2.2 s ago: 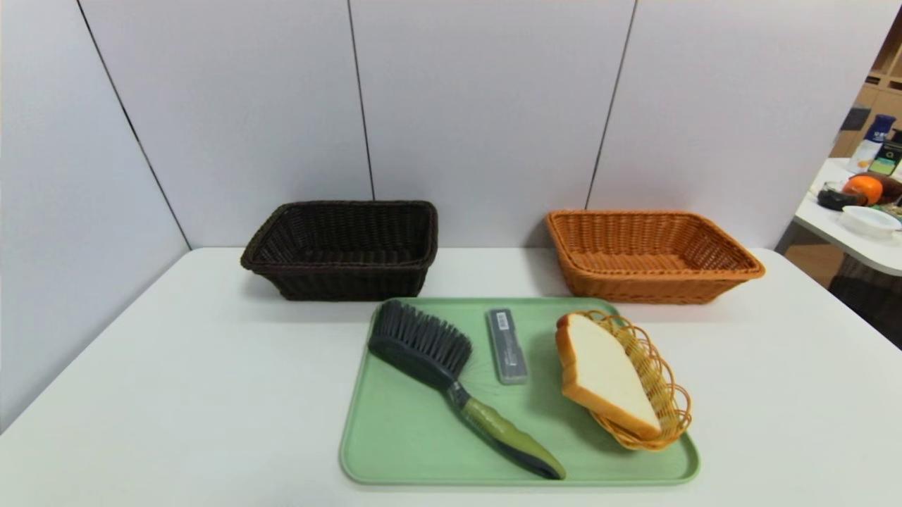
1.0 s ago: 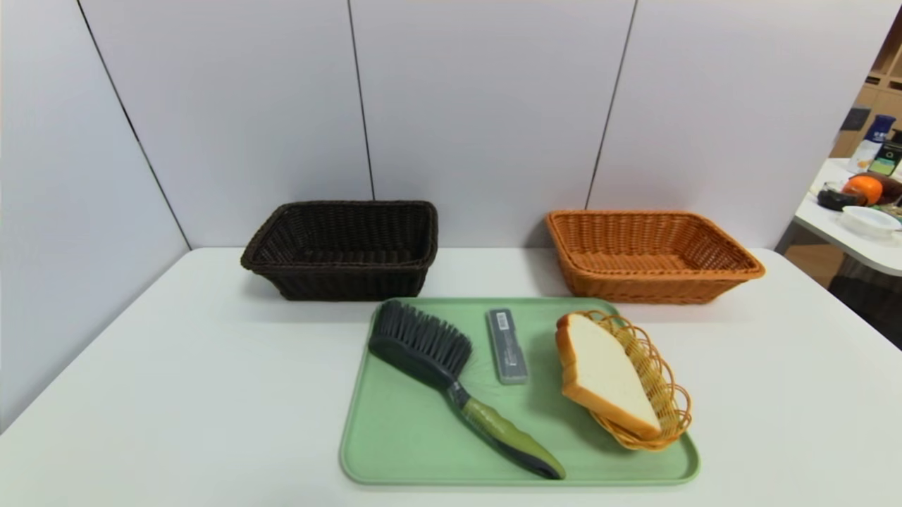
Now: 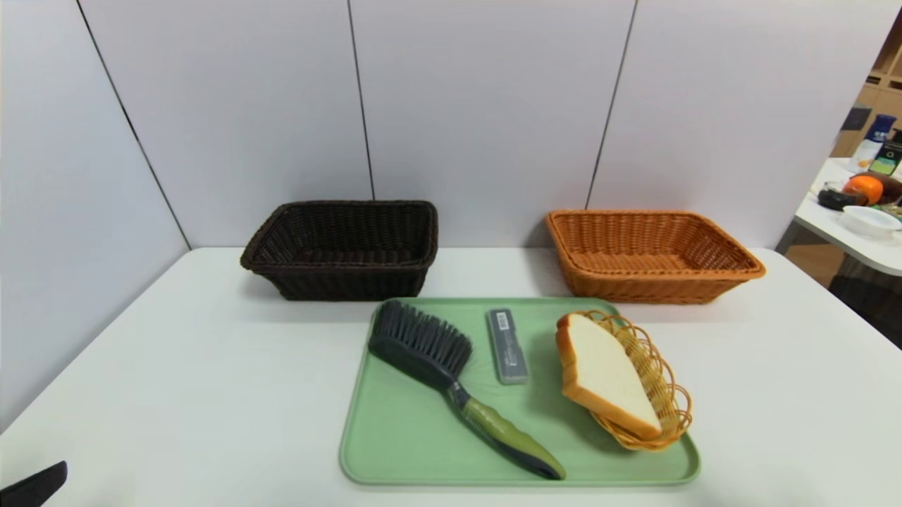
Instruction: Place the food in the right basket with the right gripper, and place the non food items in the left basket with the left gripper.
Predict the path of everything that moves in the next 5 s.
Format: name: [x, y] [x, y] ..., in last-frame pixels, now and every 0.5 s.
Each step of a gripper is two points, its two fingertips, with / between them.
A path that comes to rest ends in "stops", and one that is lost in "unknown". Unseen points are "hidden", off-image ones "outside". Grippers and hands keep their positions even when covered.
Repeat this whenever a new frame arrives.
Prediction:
left gripper: [66, 466]/[0, 458] [119, 382]/[25, 369] [211, 364]/[123, 352] [307, 352]/[226, 339] [378, 356]/[295, 350] [447, 362]/[362, 364] [502, 373]/[417, 379] [513, 390]/[431, 396] [510, 389]/[430, 400] [511, 388]/[433, 403] [515, 383]/[439, 402]
right gripper: outside [889, 399]/[901, 384] [872, 394]/[901, 379] [852, 389]/[901, 372] [843, 398]/[901, 380] [834, 407]/[901, 388] [827, 414]/[901, 394] [826, 417]/[901, 397] [822, 424]/[901, 402] [818, 428]/[900, 406] [816, 433]/[896, 410]

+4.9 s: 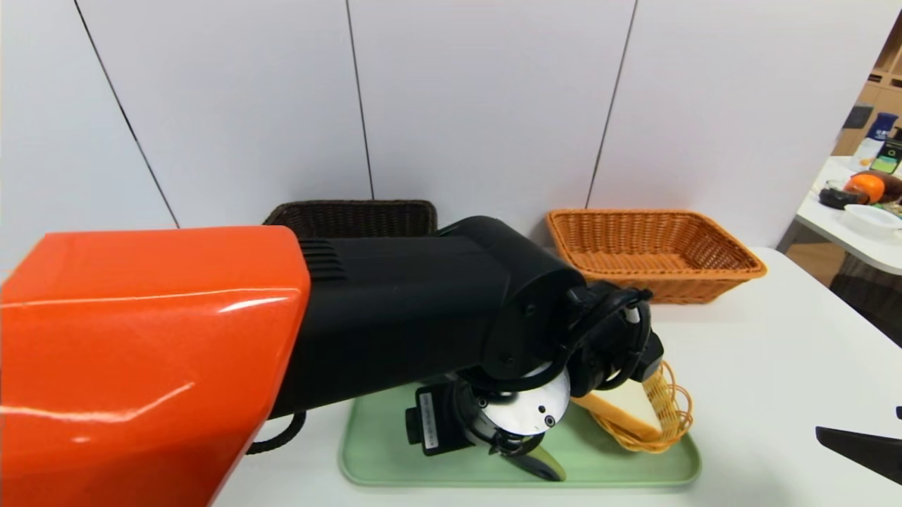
left gripper: [514, 384]/[438, 403] [516, 378]/[442, 399] [515, 380]/[443, 401] [514, 383]/[442, 404] [513, 384]/[441, 405] [513, 385]/[441, 407] [511, 387]/[444, 408] [500, 392]/[454, 409] [486, 398]/[464, 409] [485, 395]/[462, 405] [484, 386]/[458, 396]

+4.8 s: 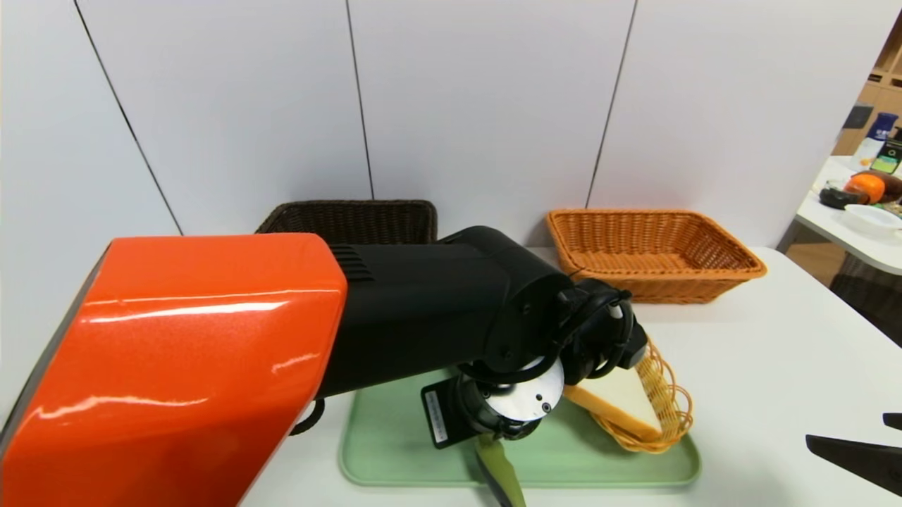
green-handled brush: [467, 390] [463, 375] [444, 358] [417, 340] [381, 317] [319, 282] [279, 252] [298, 237] [311, 224] [325, 209] [340, 205]
left gripper: [486, 392]/[461, 401] [481, 378]/[455, 388] [460, 360]/[433, 369] [432, 341]/[404, 347] [394, 317]/[366, 320] [328, 279]/[303, 281] [283, 249]/[261, 248] [296, 240]/[280, 230] [296, 230]/[285, 217] [301, 216]/[292, 203] [316, 212]/[307, 199]
right gripper: [806, 441]/[882, 418] [805, 442]/[881, 419] [805, 441]/[881, 419] [806, 439]/[882, 417] [808, 437]/[884, 414] [813, 431]/[890, 408] [821, 428]/[896, 406] [836, 433]/[900, 411] [845, 439]/[901, 418] [850, 448]/[901, 427] [854, 454]/[901, 433]

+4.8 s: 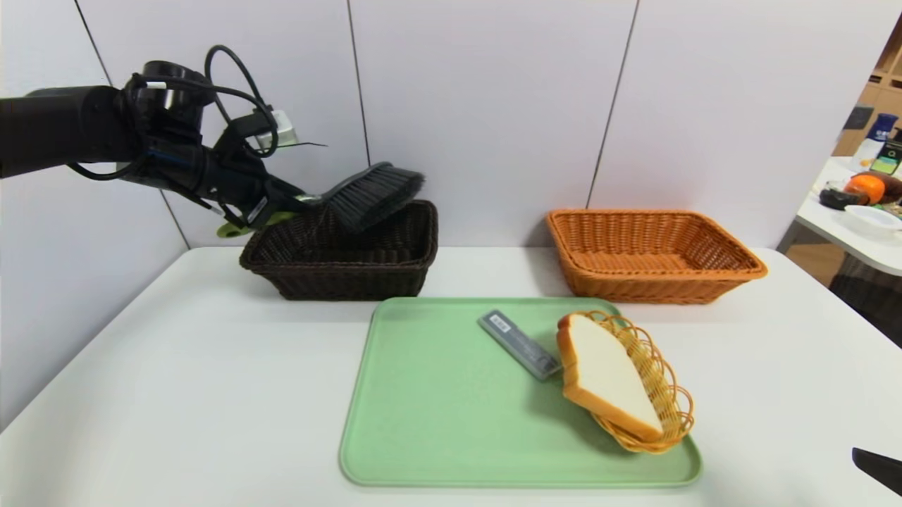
green-handled brush: [337, 201] [344, 210] [348, 222] [335, 251] [335, 251] [335, 251] [335, 251] [335, 251] hidden hidden hidden
left gripper: [313, 208]/[304, 196] [321, 217]/[312, 204] [328, 223]/[315, 209] [325, 215]/[296, 191] [333, 209]/[301, 186] [375, 226]/[331, 204] [423, 253]/[369, 234] [477, 288]/[421, 268] [517, 304]/[467, 281] [538, 305]/[495, 279] [532, 304]/[495, 273]
right gripper: [853, 453]/[901, 432] [856, 455]/[901, 434] [860, 457]/[901, 435] [861, 458]/[901, 437] [861, 458]/[901, 437] [859, 458]/[901, 437] [858, 460]/[901, 438] [858, 470]/[901, 449] [861, 481]/[901, 460] stops

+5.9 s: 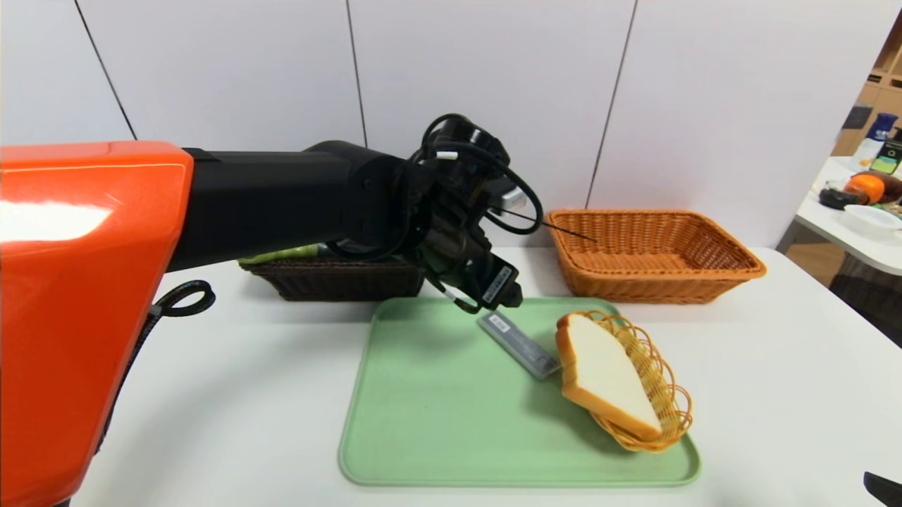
left gripper: [520, 300]/[495, 263] [510, 323]/[500, 277] [524, 357]/[513, 294] [528, 383]/[525, 313] [548, 376]/[541, 307] [542, 372]/[532, 310] [539, 376]/[529, 315] stops
right gripper: [863, 479]/[901, 458] [861, 484]/[901, 463] [856, 494]/[901, 473] [857, 498]/[901, 477] [857, 503]/[901, 482] [856, 505]/[901, 484] outside outside [855, 506]/[901, 487] stops

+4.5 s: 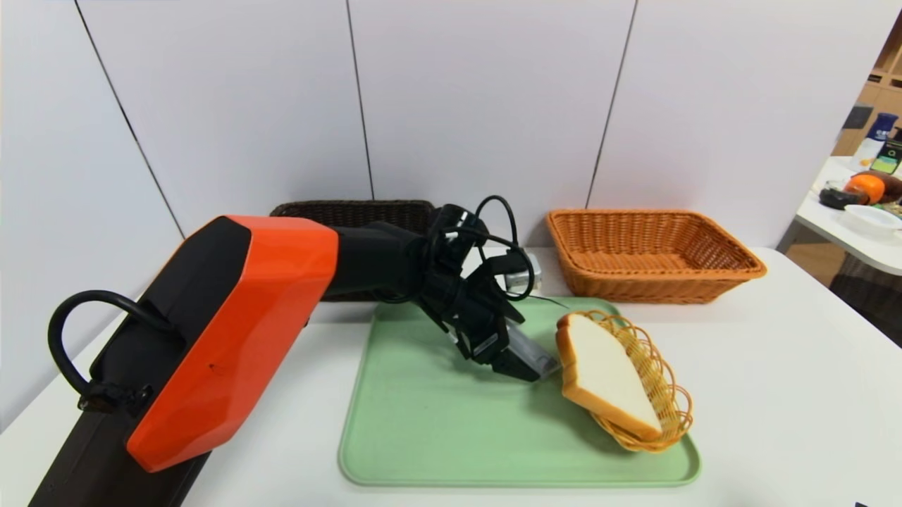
gray plastic case: [519, 345] [519, 345] [519, 345] [519, 345] [519, 345] [519, 345] [519, 345] [519, 346] [515, 341] [497, 320] [478, 300]
left gripper: [540, 377]/[526, 320] [541, 375]/[527, 317] [539, 380]/[528, 321] [537, 383]/[527, 323] [537, 383]/[527, 323] [536, 383]/[526, 323] [535, 380]/[526, 324] [534, 369]/[528, 331] [528, 354]/[524, 330] [510, 333]/[505, 309] [490, 313]/[486, 289]

